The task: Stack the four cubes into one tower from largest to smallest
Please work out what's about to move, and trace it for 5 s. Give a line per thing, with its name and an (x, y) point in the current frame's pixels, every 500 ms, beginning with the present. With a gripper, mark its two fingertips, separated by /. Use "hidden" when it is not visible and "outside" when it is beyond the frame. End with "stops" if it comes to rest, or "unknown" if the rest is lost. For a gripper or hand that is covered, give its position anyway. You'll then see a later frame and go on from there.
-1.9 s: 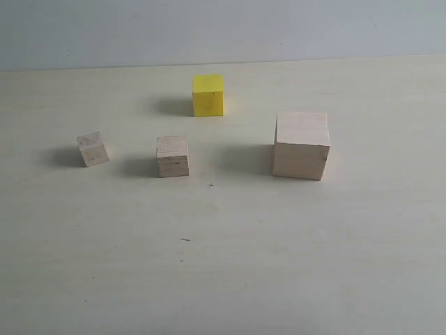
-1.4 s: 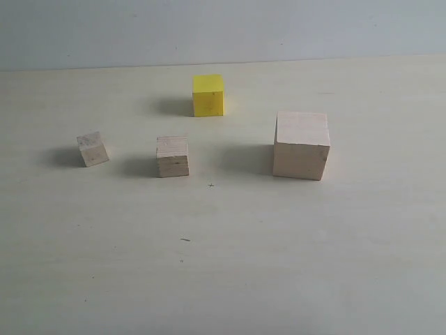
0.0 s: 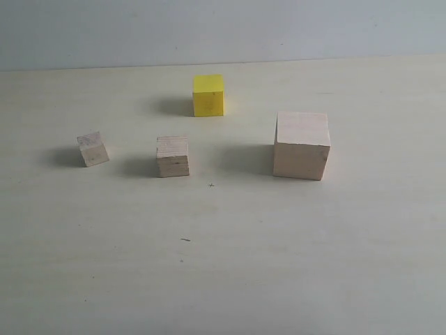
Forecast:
robot's left gripper: outside outside outside (23, 82)/(24, 82) (96, 73)/(131, 90) (189, 102)/(224, 139) (267, 97)/(320, 122) (279, 112)/(341, 117) (282, 114)/(344, 119) (279, 113)/(338, 125) (277, 115)/(337, 127)

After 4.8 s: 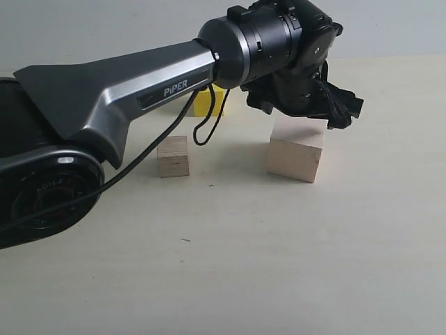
large wooden cube: (296, 147) (296, 147) (296, 147) (293, 136) (277, 112) (218, 92) (114, 74) (105, 137) (120, 158) (137, 159) (166, 160)
medium wooden cube: (173, 156) (173, 156) (173, 156) (173, 156) (173, 156) (173, 156) (173, 156) (173, 156) (173, 156) (185, 155) (211, 156)
robot's left gripper: (275, 111)/(334, 124) (275, 118)/(333, 132) (275, 135)/(331, 149) (274, 137)/(323, 154) (255, 102)/(307, 120) (193, 59)/(246, 70) (89, 66)/(147, 75) (84, 137)/(140, 137) (98, 161)/(151, 161) (110, 166)/(159, 166) (151, 159)/(199, 161)

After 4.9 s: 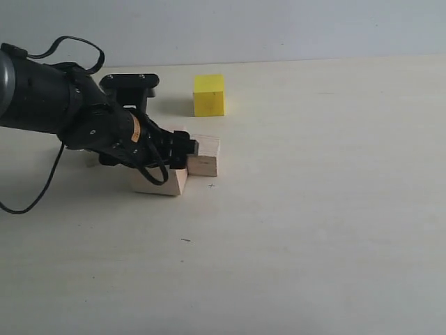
large wooden cube: (158, 160) (198, 161) (203, 165) (196, 166) (192, 167) (188, 168) stops
medium wooden cube: (203, 156) (242, 157) (251, 157) stops
robot's left gripper: (141, 159)/(189, 161) (183, 161)/(232, 164) (186, 164)/(237, 166) (174, 165)/(226, 166) (175, 170)/(226, 169) (159, 155)/(224, 158) (165, 58)/(227, 52) (191, 61)/(245, 63) (189, 74)/(241, 77) (185, 84)/(236, 84) (193, 93)/(232, 94)

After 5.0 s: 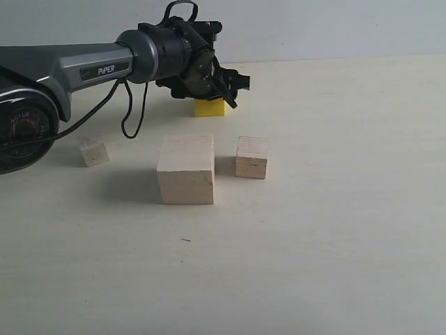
yellow cube: (208, 95) (197, 76) (186, 56) (176, 58) (167, 75) (179, 112) (184, 127) (184, 128) (183, 131) (178, 132) (178, 137)
robot's left gripper: (195, 94)/(230, 94) (186, 79)/(221, 80) (164, 49)/(204, 49) (169, 43)/(213, 45) (142, 69)/(190, 68) (158, 115)/(204, 115) (164, 126)/(209, 125) (163, 126)/(209, 125) (163, 132)/(208, 132) (158, 131)/(204, 131) (159, 137)/(205, 138)

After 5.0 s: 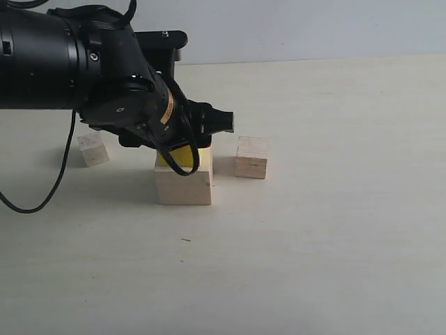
robot's left gripper: (159, 137)/(205, 137) (159, 137)/(205, 137) (159, 137)/(205, 137) (147, 141)/(207, 142) (140, 111)/(204, 113) (191, 65)/(255, 71) (260, 118)/(316, 132) (254, 132)/(307, 145) (243, 143)/(295, 152) (238, 142)/(288, 148) (241, 152)/(289, 156)

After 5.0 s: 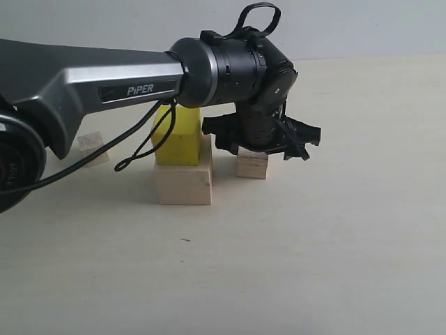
medium wooden cube: (252, 157) (262, 159) (274, 131) (263, 76) (219, 43) (184, 69) (175, 90) (174, 94) (173, 98) (169, 102) (173, 103)
robot's left gripper: (241, 152)/(289, 156) (249, 151)/(284, 154) (259, 120)/(296, 123) (247, 60)/(292, 60) (198, 9)/(248, 13) (145, 56)/(192, 62) (150, 76)/(194, 76) (152, 83)/(196, 82) (154, 86)/(197, 86) (150, 93)/(193, 93) (157, 94)/(199, 92)

